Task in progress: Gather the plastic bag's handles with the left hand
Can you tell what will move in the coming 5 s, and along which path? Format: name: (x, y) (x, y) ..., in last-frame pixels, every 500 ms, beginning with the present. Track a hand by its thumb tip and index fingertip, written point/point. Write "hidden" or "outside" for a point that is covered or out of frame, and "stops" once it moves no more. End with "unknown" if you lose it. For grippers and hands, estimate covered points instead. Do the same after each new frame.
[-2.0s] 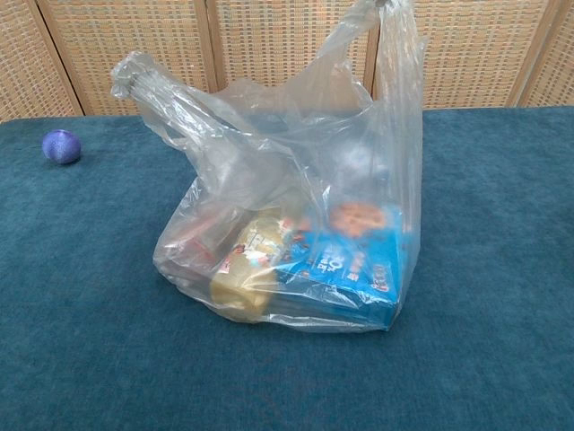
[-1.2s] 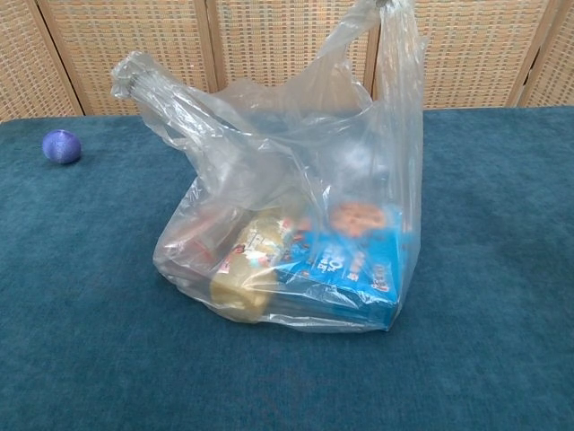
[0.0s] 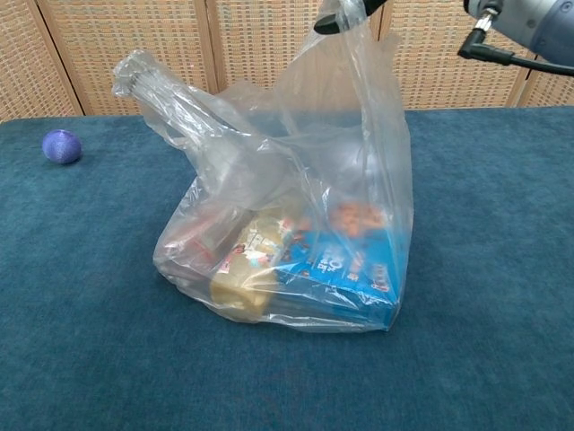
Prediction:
clear plastic bag with groceries: (285, 198) (283, 198) (284, 195) (289, 193) (290, 192) (291, 191) (295, 189) (298, 183) stops
left robot hand: outside outside outside outside (0, 52)/(67, 77) (6, 75)/(132, 97) (104, 54)/(208, 72) (91, 0)/(240, 19) (99, 0)/(260, 13) (133, 0)/(285, 26) (210, 0)/(322, 38)
right robot hand: (368, 0)/(315, 28) (317, 0)/(261, 28) outside outside outside outside outside outside outside outside outside

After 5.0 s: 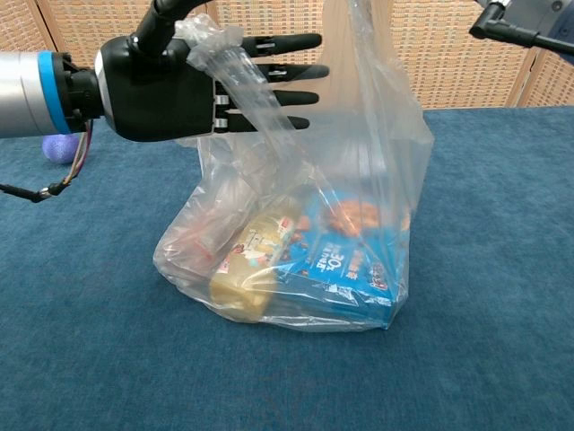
clear plastic bag with groceries: (298, 183) (296, 180) (294, 178) (291, 177) (292, 178) (294, 178) (296, 178) (298, 176) (299, 175) (299, 170) (299, 166)
left robot hand: (213, 0)/(321, 40) (154, 0)/(341, 17) (145, 0)/(321, 15) (90, 0)/(265, 0) (103, 0)/(296, 0) (108, 0)/(307, 0) (143, 0)/(334, 0) (193, 0)/(361, 0) (220, 0)/(378, 0) (268, 0)/(405, 0) (303, 0)/(422, 0)

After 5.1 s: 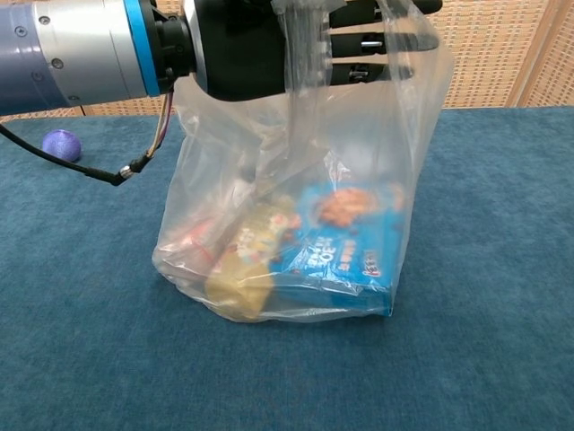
clear plastic bag with groceries: (299, 165) (299, 164) (297, 166) (296, 161) (295, 160) (292, 160) (289, 157) stops
left robot hand: (309, 0)/(425, 0) (368, 0)/(432, 0) (429, 10)/(444, 0) (430, 0)/(453, 0) (435, 0)/(447, 0) (431, 0)/(442, 0) (419, 0)/(434, 0) (414, 0)/(428, 0) (413, 0)/(420, 0) (405, 0)/(404, 0) (400, 0)/(398, 0)

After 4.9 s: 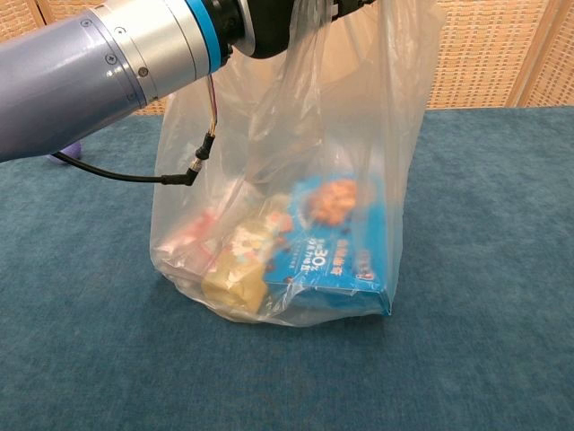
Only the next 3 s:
clear plastic bag with groceries: (288, 154) (289, 154) (291, 162) (290, 162) (278, 154) (257, 143) (252, 131)
left robot hand: (401, 0)/(399, 0) (395, 0)/(393, 0) (389, 0)/(387, 0) (380, 0)/(378, 0) (332, 0)/(330, 0) outside outside

